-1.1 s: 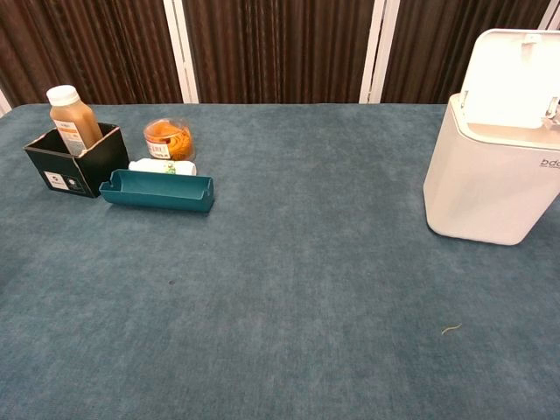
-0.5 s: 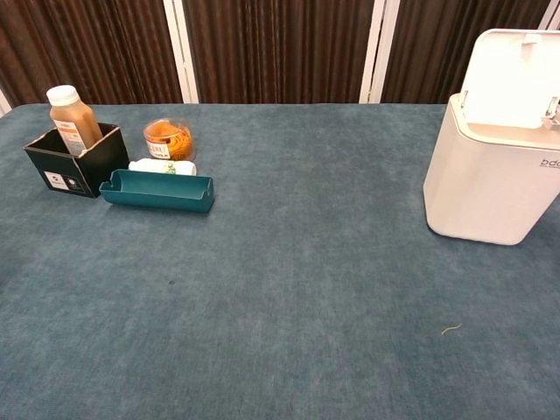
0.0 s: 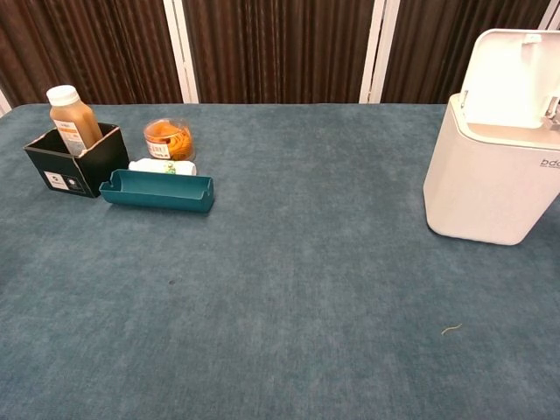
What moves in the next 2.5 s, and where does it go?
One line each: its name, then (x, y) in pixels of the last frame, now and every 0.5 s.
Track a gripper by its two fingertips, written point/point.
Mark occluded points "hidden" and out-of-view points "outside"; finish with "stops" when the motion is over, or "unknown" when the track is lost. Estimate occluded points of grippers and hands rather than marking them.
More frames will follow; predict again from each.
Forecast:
white trash bin lid: (516, 79) (516, 79) (516, 79) (522, 85) (515, 120) (516, 120)
robot gripper: outside outside (528, 27)/(555, 51) (552, 46)/(558, 57) (541, 123)/(558, 131) (537, 126)/(558, 135)

